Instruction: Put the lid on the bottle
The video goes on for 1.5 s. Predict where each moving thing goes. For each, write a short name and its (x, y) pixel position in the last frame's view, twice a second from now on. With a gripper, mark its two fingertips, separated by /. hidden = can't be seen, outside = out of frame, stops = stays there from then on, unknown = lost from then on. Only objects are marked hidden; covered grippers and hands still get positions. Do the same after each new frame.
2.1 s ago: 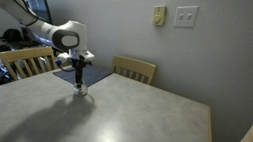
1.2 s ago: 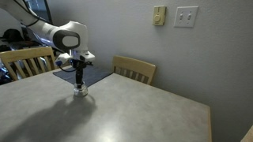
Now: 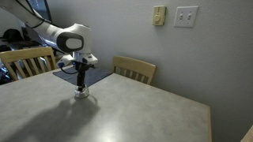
gripper: (81, 90)/(82, 84) (75, 85)/(78, 79) (69, 77)/(76, 71) (66, 75)/(74, 69)

